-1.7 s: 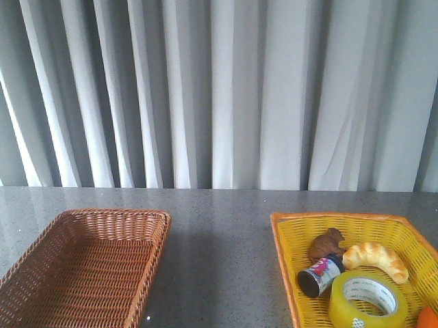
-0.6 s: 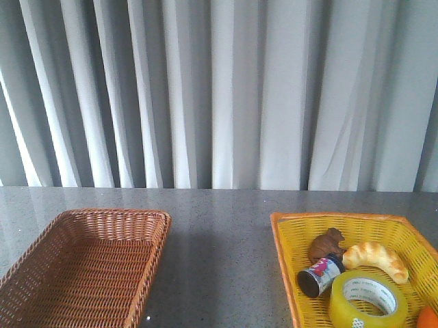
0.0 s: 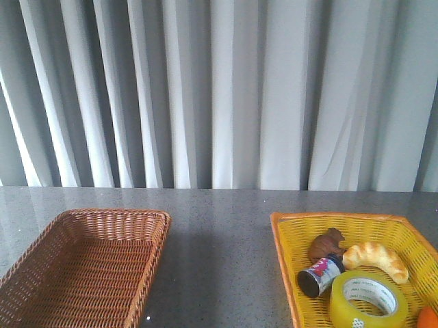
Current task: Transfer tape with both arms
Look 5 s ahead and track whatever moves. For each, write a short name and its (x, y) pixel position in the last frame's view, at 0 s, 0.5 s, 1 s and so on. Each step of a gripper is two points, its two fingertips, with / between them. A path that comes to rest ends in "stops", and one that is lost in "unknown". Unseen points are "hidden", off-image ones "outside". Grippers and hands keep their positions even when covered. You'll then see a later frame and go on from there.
yellow tape roll: (368, 303) (368, 303) (368, 303) (368, 303) (368, 303) (368, 303) (368, 303) (368, 303) (368, 303) (367, 302) (368, 287)
robot's right gripper: outside outside outside outside outside outside (389, 234)/(420, 233) (382, 284)/(412, 282) (383, 303)/(412, 302) (385, 305)/(403, 304) (388, 304)/(400, 303)

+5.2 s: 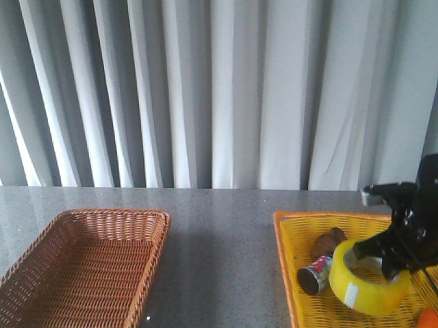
yellow tape roll: (370, 277) (307, 216) (238, 240) (225, 279) (226, 290) stops
robot's left gripper: outside outside outside outside outside outside outside outside (4, 189)/(40, 190) (122, 170)/(150, 175) (178, 239)/(204, 243)
robot's right gripper: (391, 279)/(403, 278) (338, 190)/(348, 189) (243, 229)/(252, 225) (239, 269)/(248, 265) (238, 278)/(249, 272) (230, 226)/(249, 218) (322, 79)/(336, 74) outside outside stops

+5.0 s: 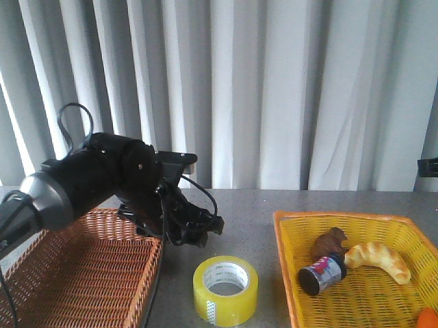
yellow tape roll: (226, 290) (226, 290) (226, 290) (230, 287) (218, 233) (127, 177) (72, 186) (89, 245) (85, 260) (80, 275) (81, 275)
robot's left gripper: (178, 239)/(204, 243) (195, 271)/(220, 277) (200, 285)/(218, 290) (205, 282)/(215, 284) (206, 214)/(216, 216) (113, 145)/(124, 147) (39, 178)/(52, 178) (65, 240)/(76, 240) (71, 264)/(81, 264) (45, 264)/(67, 263) (54, 252)/(80, 249)

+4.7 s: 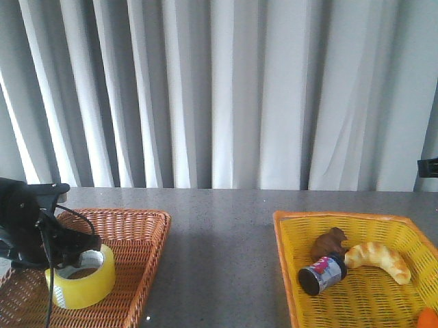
robot's left gripper: (53, 267)/(79, 265) (52, 193)/(73, 191) (29, 115)/(29, 115) (23, 116)/(23, 116) (11, 121)/(11, 121) outside outside stops

